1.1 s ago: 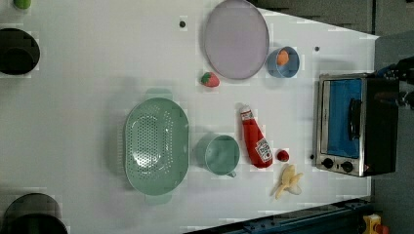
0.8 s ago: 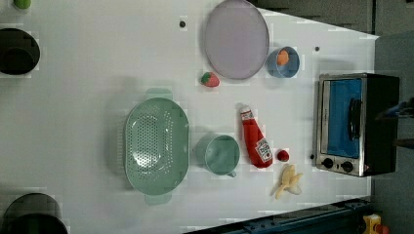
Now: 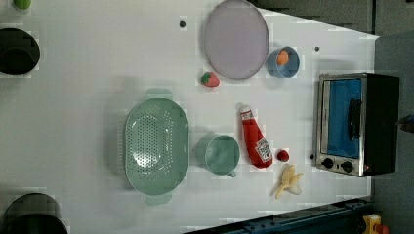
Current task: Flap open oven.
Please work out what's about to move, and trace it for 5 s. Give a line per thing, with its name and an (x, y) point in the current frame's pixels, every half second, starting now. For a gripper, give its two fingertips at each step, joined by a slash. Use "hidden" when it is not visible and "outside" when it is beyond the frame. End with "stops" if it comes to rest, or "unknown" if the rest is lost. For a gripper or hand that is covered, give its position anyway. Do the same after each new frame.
blue oven door with black handle: (343, 119) (343, 119) (343, 119) (343, 119) (343, 119) (343, 119) (343, 119) (343, 119) (339, 118) (325, 117) (312, 117)
robot gripper: (397, 124)/(399, 128) (387, 131)/(390, 135) (387, 133)/(389, 135) (376, 129)/(379, 132) (366, 126)/(369, 128) (357, 122)/(361, 124) (355, 118)/(359, 120) (351, 120)/(355, 121) (338, 119)/(342, 120) (312, 117)/(316, 118) (292, 117)/(297, 118)

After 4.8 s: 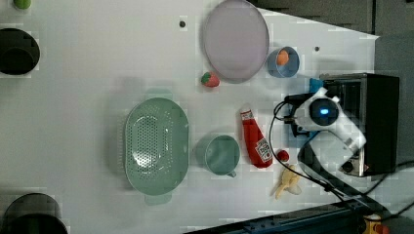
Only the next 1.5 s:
robot gripper: (295, 117)/(299, 118) (289, 116)/(294, 117) (310, 110)/(314, 112) (330, 104)/(333, 107)

